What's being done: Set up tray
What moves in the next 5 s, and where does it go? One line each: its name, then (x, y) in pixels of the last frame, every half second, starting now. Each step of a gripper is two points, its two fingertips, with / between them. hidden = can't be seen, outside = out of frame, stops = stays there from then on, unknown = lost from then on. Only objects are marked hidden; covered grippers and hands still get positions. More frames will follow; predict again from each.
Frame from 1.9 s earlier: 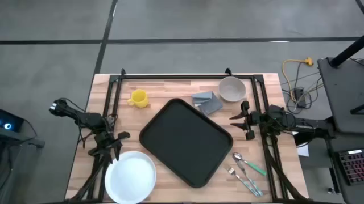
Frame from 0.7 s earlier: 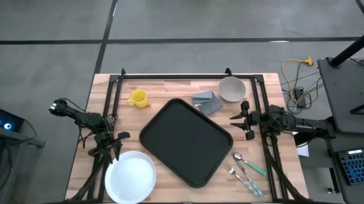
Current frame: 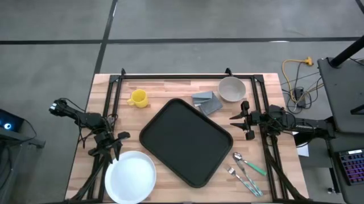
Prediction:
robot's left gripper: (118, 161)/(113, 163) (118, 161)/(113, 163) (118, 161)/(113, 163) (118, 161)/(113, 163) (118, 161)/(113, 163) (118, 160)/(114, 163) (118, 157)/(116, 160) (130, 143)/(128, 147) (133, 139)/(132, 143) (135, 140)/(134, 144) (133, 136)/(131, 140)

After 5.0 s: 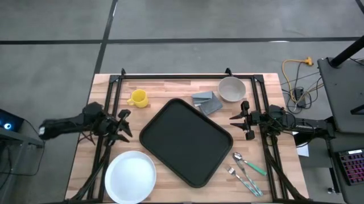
robot's left gripper: (133, 136)/(131, 140) (138, 115)/(135, 119) (148, 97)/(145, 100) (147, 91)/(148, 93) (142, 92)/(143, 94) (143, 90)/(144, 92) (144, 92)/(145, 94) (145, 96)/(146, 99) (143, 94)/(145, 97) (144, 97)/(145, 99) (143, 100)/(144, 101)

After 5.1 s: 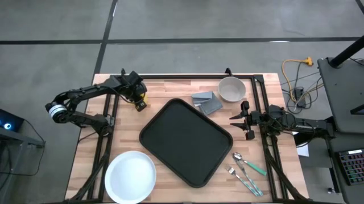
yellow mug: (139, 99) (143, 99) (153, 102) (166, 103) (174, 105) stops
robot's left gripper: (144, 100)/(144, 101) (148, 101)/(148, 101) (154, 103)/(154, 103) (171, 105)/(171, 105) (177, 109)/(177, 109) (178, 109)/(178, 109) (178, 109)/(178, 109) (178, 107)/(179, 110) (179, 103)/(180, 107) (177, 109)/(177, 113) (178, 124)/(178, 129)

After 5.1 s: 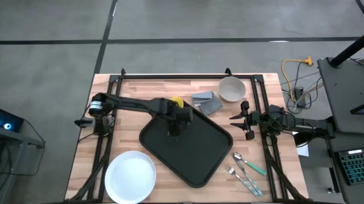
robot's left gripper: (178, 128)/(177, 132) (174, 143)/(173, 148) (169, 156)/(168, 161) (159, 162)/(159, 167) (161, 170)/(162, 175) (161, 171)/(162, 176) (161, 170)/(163, 175) (161, 174)/(163, 178) (159, 178)/(162, 182) (163, 182)/(166, 186) (165, 184)/(168, 189)

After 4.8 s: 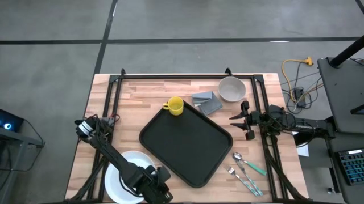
yellow mug: (175, 106) (175, 106) (175, 106) (175, 106) (175, 106) (175, 106) (176, 105) (184, 101) (189, 98) stops
white plate: (130, 177) (130, 177) (130, 177) (130, 177) (130, 177) (131, 175) (132, 170) (138, 163) (143, 159) (146, 161) (148, 161)
black tray: (186, 143) (186, 143) (186, 143) (186, 143) (186, 143) (186, 143) (187, 142) (193, 138) (196, 135) stops
robot's left gripper: (166, 186)/(169, 190) (159, 178)/(162, 182) (156, 175)/(159, 179) (154, 173)/(157, 176) (155, 173)/(158, 177) (156, 174)/(159, 178) (156, 175)/(159, 178) (158, 177)/(158, 178) (159, 178)/(159, 179) (161, 182)/(161, 182) (161, 182)/(161, 182)

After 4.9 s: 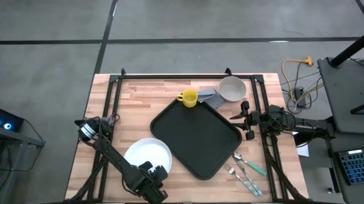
white plate: (147, 162) (151, 161) (155, 160) (158, 160) (171, 160) (172, 163) stops
robot's left gripper: (161, 182)/(161, 182) (162, 183)/(162, 183) (164, 183)/(164, 183) (164, 184)/(164, 184) (172, 181)/(172, 181) (175, 175)/(175, 175) (173, 180)/(173, 180) (168, 181)/(168, 181) (168, 184)/(168, 184) (170, 187)/(169, 191) (170, 186)/(170, 192)
robot's right gripper: (230, 123)/(229, 119) (230, 123)/(229, 119) (230, 123)/(229, 119) (230, 123)/(229, 119) (230, 123)/(229, 119) (230, 122)/(230, 119) (230, 128)/(229, 127) (227, 135)/(227, 135) (224, 122)/(224, 122) (224, 123)/(224, 121) (225, 111)/(228, 105)

